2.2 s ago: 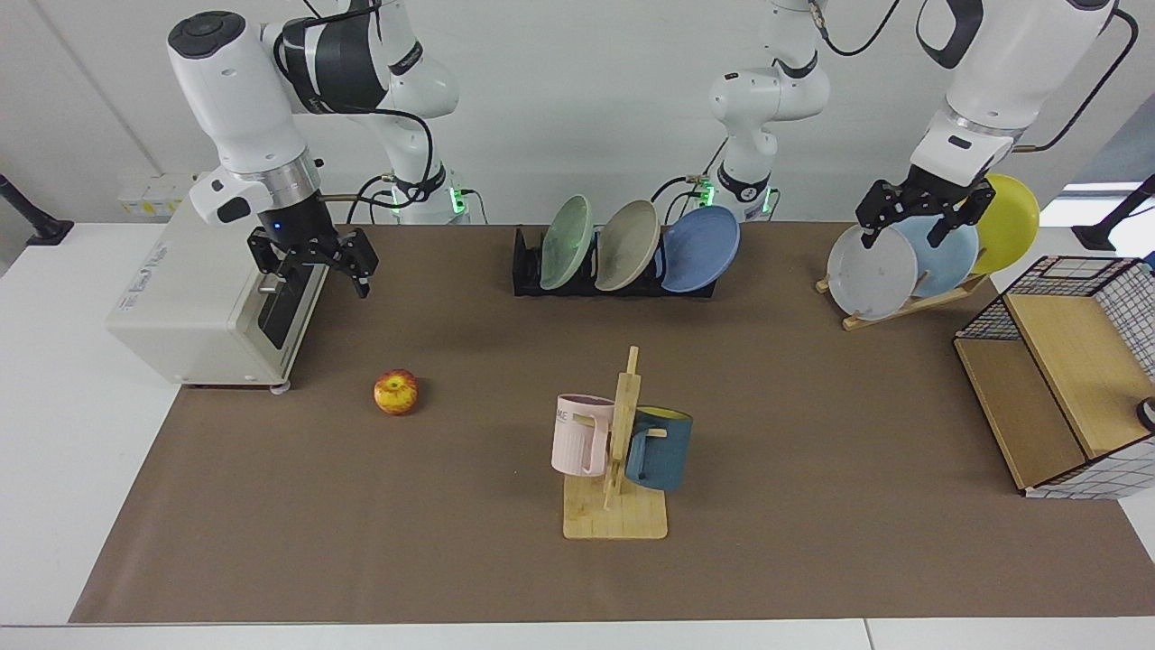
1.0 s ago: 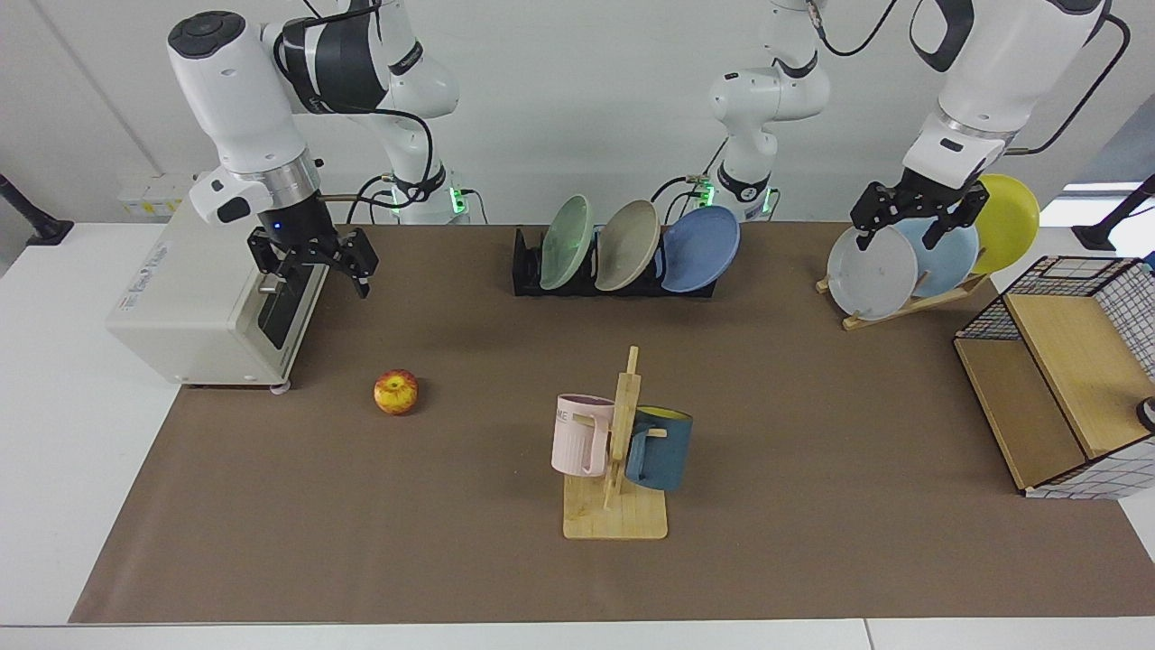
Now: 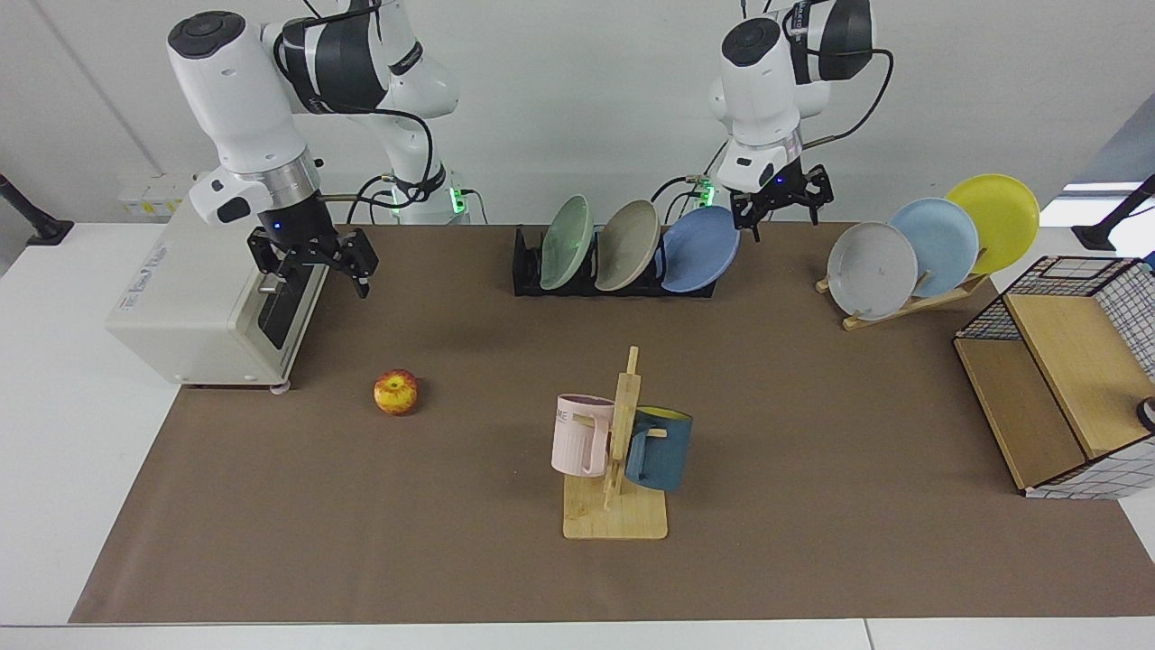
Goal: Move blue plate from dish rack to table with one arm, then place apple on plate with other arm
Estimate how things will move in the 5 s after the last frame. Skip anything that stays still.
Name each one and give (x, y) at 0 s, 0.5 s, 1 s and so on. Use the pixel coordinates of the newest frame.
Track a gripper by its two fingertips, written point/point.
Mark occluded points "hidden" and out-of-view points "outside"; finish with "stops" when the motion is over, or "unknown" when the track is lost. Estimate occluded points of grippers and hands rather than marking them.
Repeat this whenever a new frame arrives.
blue plate: (698, 249) (698, 249) (698, 249) (698, 249) (698, 250) (700, 253) (723, 255) (725, 290) (715, 304) (642, 335) (607, 347)
red-yellow apple: (395, 392) (395, 392) (395, 392) (395, 392) (395, 392) (395, 392) (395, 392) (394, 392) (392, 392) (372, 362) (363, 350)
robot's left gripper: (759, 240)/(813, 224) (739, 245)/(789, 230) (719, 248)/(767, 236) (721, 250)/(764, 240) (736, 248)/(742, 247) (739, 234)/(743, 233) (781, 235)/(785, 234) (783, 281)/(787, 280) (740, 311)/(743, 311) (670, 336)/(673, 336) (655, 341)/(659, 341)
robot's right gripper: (303, 295)/(364, 296) (303, 295)/(364, 296) (303, 295)/(364, 296) (305, 294)/(365, 295) (310, 319)/(370, 321) (352, 382)/(409, 381) (367, 398)/(419, 397) (376, 405)/(421, 405) (373, 405)/(411, 405) (353, 371)/(395, 371) (350, 363)/(392, 363)

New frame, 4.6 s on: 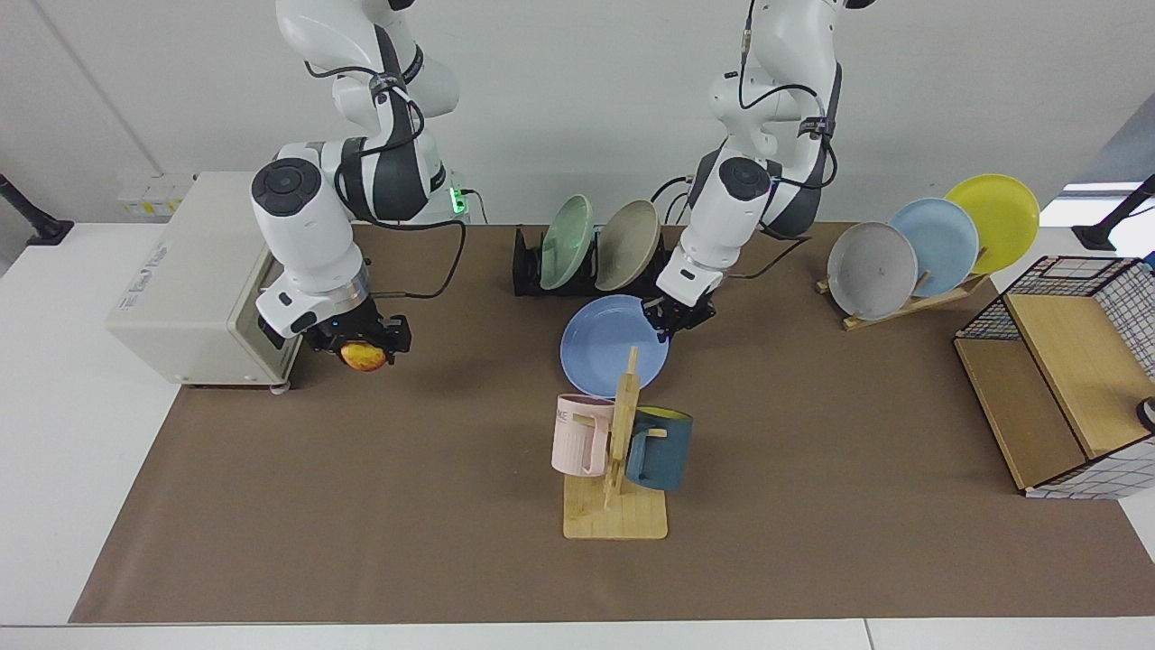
red-yellow apple: (365, 350) (363, 350) (363, 350) (366, 350) (374, 349) (418, 341) (502, 316) (589, 333) (598, 343) stops
robot's left gripper: (664, 339)/(667, 339) (653, 341)/(656, 341) (653, 346)/(657, 346) (645, 347)/(668, 347) (659, 355)/(702, 352) (730, 322)/(781, 315) (815, 272)/(873, 268) (859, 246)/(920, 245) (855, 247)/(915, 246) stops
robot's right gripper: (351, 363)/(393, 363) (350, 362)/(392, 363) (351, 362)/(392, 363) (353, 362)/(394, 362) (365, 359)/(406, 360) (445, 340)/(486, 343) (529, 320)/(567, 322) (577, 348)/(613, 351) (590, 360)/(625, 362) (574, 353)/(621, 358) (450, 361)/(507, 363)

